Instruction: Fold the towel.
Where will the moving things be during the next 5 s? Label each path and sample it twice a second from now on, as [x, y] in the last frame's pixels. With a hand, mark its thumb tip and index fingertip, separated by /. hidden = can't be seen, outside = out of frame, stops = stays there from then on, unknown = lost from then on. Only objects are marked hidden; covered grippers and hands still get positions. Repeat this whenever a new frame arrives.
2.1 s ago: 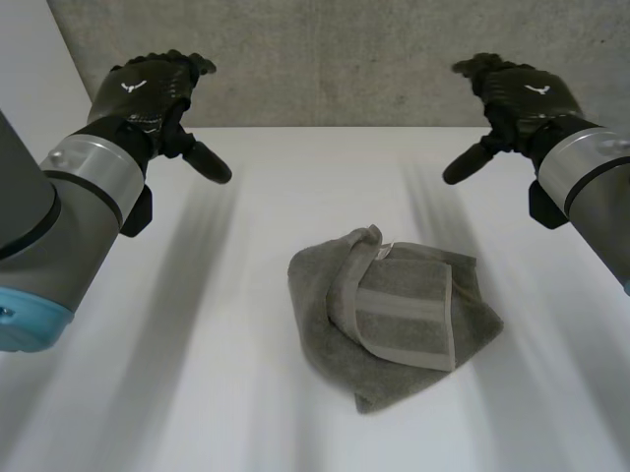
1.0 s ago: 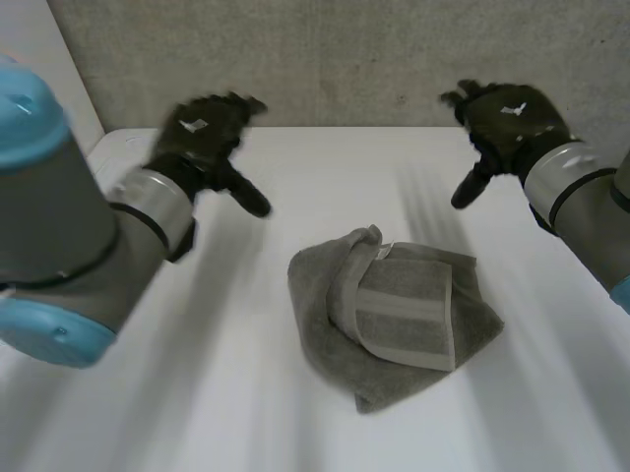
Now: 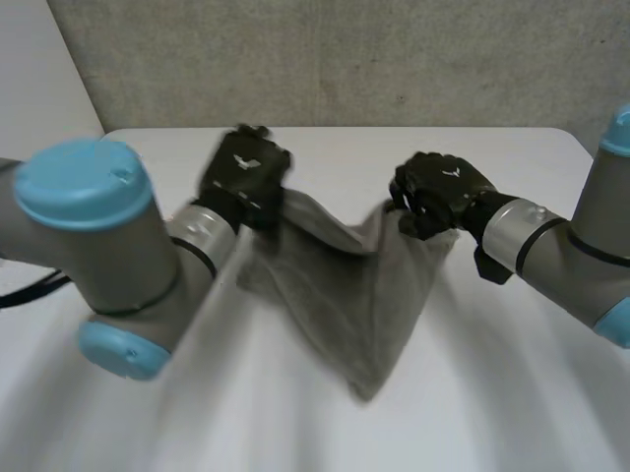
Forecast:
grey towel: [345, 275] [303, 302] [303, 302] [303, 302] [295, 292] [288, 300] [317, 29] [315, 258] [315, 258] [320, 256] [315, 252]
left robot hand: [274, 222]/[286, 187] [206, 264]/[190, 192] [268, 291]/[282, 214] [299, 299]/[315, 232] [282, 263]/[294, 222] [238, 267]/[249, 234] outside [243, 285]/[269, 216] [221, 311]/[248, 241] [224, 313]/[243, 240] [225, 311]/[241, 239]
right robot hand: [403, 226]/[395, 200] [368, 282]/[335, 185] [419, 313]/[405, 236] [424, 318]/[417, 266] [415, 302]/[412, 275] [396, 292]/[388, 269] outside [408, 313]/[356, 234] [396, 315]/[365, 219] [387, 332]/[340, 265] [367, 287]/[329, 247]

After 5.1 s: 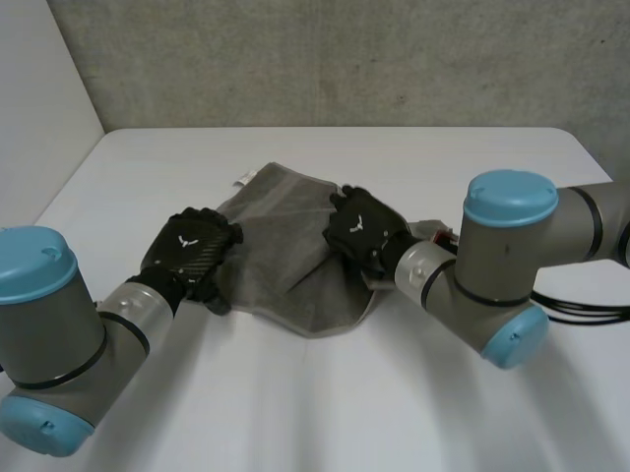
grey towel: [313, 251] [345, 231] [368, 205] [360, 221] [357, 231] [359, 233] [360, 232] [360, 231] [359, 223] [339, 226] [339, 237]
left robot hand: [224, 311]/[240, 239] [225, 318]/[239, 247] [225, 317]/[239, 247] [225, 309]/[240, 239] [220, 294]/[234, 228] [222, 293]/[235, 228] [225, 297]/[238, 231] [226, 301]/[240, 236] [231, 301]/[245, 235] [255, 295]/[265, 258] [222, 268]/[232, 242]
right robot hand: [362, 274]/[328, 239] [440, 179]/[416, 130] [473, 147]/[453, 59] [472, 184]/[455, 90] [482, 208]/[460, 122] [443, 265]/[425, 201] [411, 304]/[399, 258] [409, 298]/[399, 265] [394, 261]/[385, 237] [383, 241]/[367, 211] [387, 274]/[372, 248]

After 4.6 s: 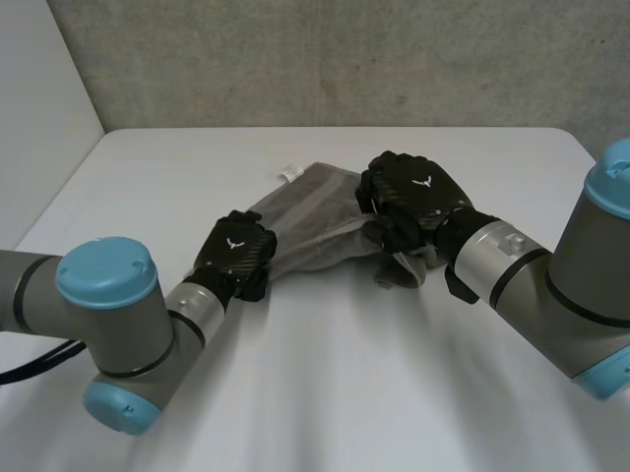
grey towel: [335, 228] [341, 239] [298, 284] [271, 311] [267, 304] [257, 293] [247, 289] [247, 285] [272, 291] [298, 212] [323, 131]
left robot hand: [260, 294]/[270, 264] [213, 262]/[222, 236] [214, 255]/[226, 229] [216, 255]/[227, 228] [202, 237]/[212, 207] [173, 195]/[184, 160] [156, 177]/[166, 141] [152, 174]/[161, 138] [163, 213]/[175, 184] [154, 124]/[167, 94] [152, 102]/[166, 72]
right robot hand: [382, 239]/[364, 208] [388, 283]/[374, 258] [388, 252]/[369, 225] [389, 263]/[370, 210] [401, 319]/[389, 233] [414, 340]/[410, 275] [408, 342]/[409, 308] [409, 334]/[408, 298] [437, 300]/[418, 267] [465, 144]/[445, 112] [476, 134]/[452, 100]

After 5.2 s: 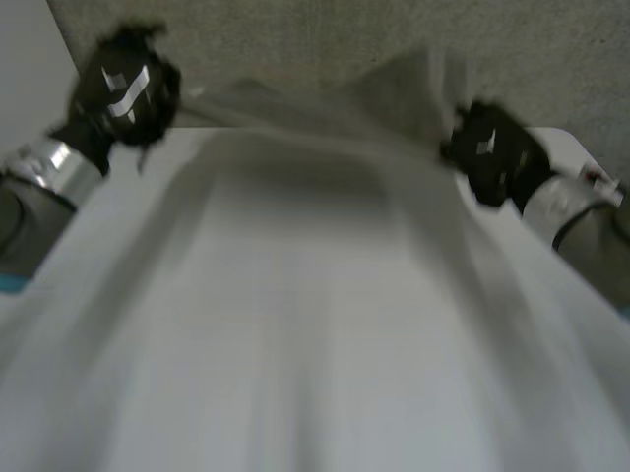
grey towel: [333, 113] [328, 169] [324, 225] [325, 238] [328, 236] [331, 234] [338, 247] [352, 276] [343, 266] [341, 259] [339, 261]
left robot hand: [156, 134]/[172, 106] [169, 212]/[187, 185] [182, 291]/[201, 264] [192, 299]/[207, 272] [191, 291]/[203, 264] [182, 291]/[191, 263] [171, 278]/[181, 250] [150, 236]/[161, 212] [169, 215]/[181, 186] [190, 215]/[200, 183] [183, 207]/[193, 143]
right robot hand: [476, 191]/[446, 155] [480, 232]/[451, 199] [484, 274]/[457, 242] [488, 287]/[463, 256] [492, 289]/[469, 260] [498, 290]/[476, 262] [500, 297]/[476, 270] [491, 301]/[465, 279] [476, 247]/[456, 223] [462, 224]/[444, 194] [473, 218]/[451, 153]

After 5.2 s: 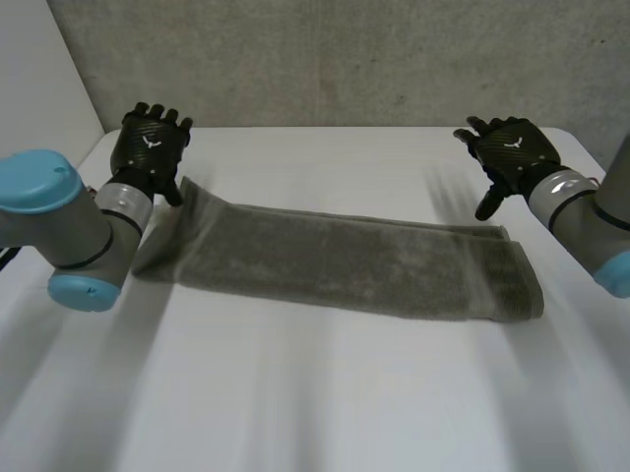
grey towel: [339, 263] [351, 264] [364, 265] [376, 266] [358, 270] [340, 273] [333, 275] [341, 278] [367, 282] [394, 286] [355, 288]
left robot hand: [178, 203]/[188, 122] [177, 224]/[185, 141] [176, 245]/[183, 160] [175, 266]/[180, 179] [176, 268]/[181, 180] [177, 270]/[183, 182] [218, 285]/[232, 195] [249, 296]/[268, 205] [250, 296]/[266, 208] [252, 296]/[264, 210] [248, 288]/[259, 201]
right robot hand: [479, 216]/[456, 134] [513, 243]/[491, 176] [547, 269]/[525, 219] [581, 295]/[560, 262] [439, 299]/[407, 257] [296, 302]/[254, 252] [360, 305]/[320, 255] [444, 302]/[410, 255] [480, 289]/[454, 247] [516, 276]/[498, 239] [348, 297]/[306, 245]

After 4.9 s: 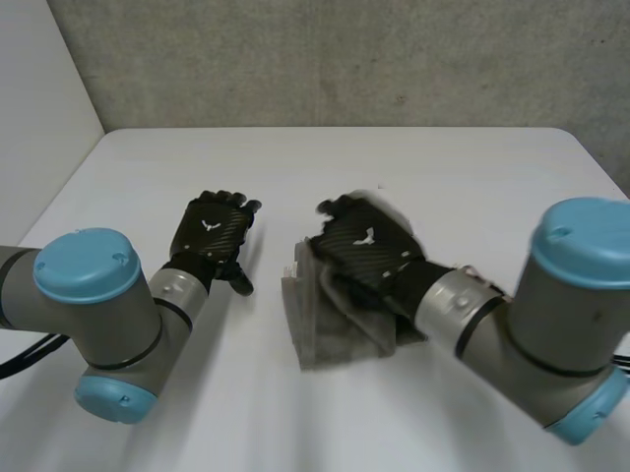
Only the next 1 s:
left robot hand: [248, 291]/[259, 205] [250, 273]/[260, 185] [320, 280]/[326, 191]
right robot hand: [348, 293]/[312, 246] [345, 311]/[282, 242] [419, 288]/[404, 197]

